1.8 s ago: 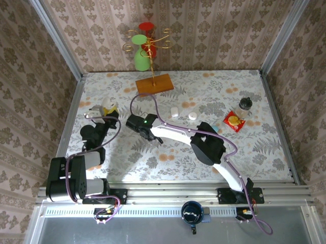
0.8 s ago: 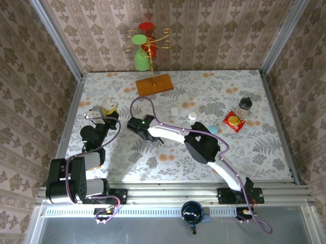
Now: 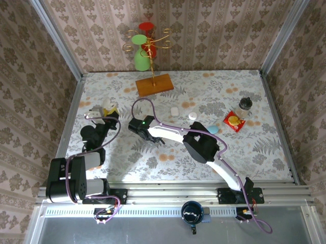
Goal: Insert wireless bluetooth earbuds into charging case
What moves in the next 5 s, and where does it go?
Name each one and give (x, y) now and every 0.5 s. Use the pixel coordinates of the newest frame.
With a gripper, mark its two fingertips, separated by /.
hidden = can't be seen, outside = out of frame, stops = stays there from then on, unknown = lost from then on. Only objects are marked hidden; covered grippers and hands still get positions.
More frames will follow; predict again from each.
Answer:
white oval charging case: (108, 104) (110, 105) (129, 109) (153, 115) (156, 119) (156, 119) (156, 118) (157, 119) (157, 120) (156, 120) (158, 115)
robot's left gripper: (109, 107)/(114, 108) (110, 108)/(115, 108) (135, 109)/(139, 112) (153, 117)/(155, 122) (157, 121)/(158, 126) (157, 121)/(158, 126) (156, 120)/(157, 125) (156, 121)/(157, 126) (157, 121)/(158, 127) (156, 120)/(157, 125) (155, 112)/(157, 117)
robot's right gripper: (161, 133)/(164, 129) (164, 133)/(166, 131) (167, 124)/(169, 123) (164, 119)/(165, 118) (159, 118)/(160, 118) (159, 119)/(160, 119) (160, 119)/(161, 119) (160, 120)/(164, 118) (160, 113)/(165, 111) (156, 118)/(161, 115) (164, 113)/(170, 117)

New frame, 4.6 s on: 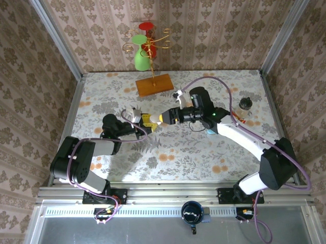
white oval charging case: (155, 119) (159, 114) (160, 110) (166, 111) (176, 116) (180, 125) (180, 126) stops
robot's left gripper: (155, 118)/(157, 123) (156, 111)/(159, 116) (160, 109)/(163, 114) (159, 107)/(165, 118) (157, 115)/(167, 129) (161, 126)/(170, 141) (160, 125)/(169, 140) (135, 110)/(151, 121) (103, 113)/(121, 116) (98, 118)/(115, 118) (98, 117)/(115, 117)
robot's right gripper: (160, 117)/(165, 115) (162, 110)/(167, 115) (162, 108)/(163, 112) (165, 107)/(166, 109) (181, 111)/(183, 114) (181, 123)/(184, 126) (182, 119)/(191, 126) (207, 105)/(226, 106) (222, 115)/(240, 115) (218, 113)/(235, 113) (218, 112)/(235, 112)

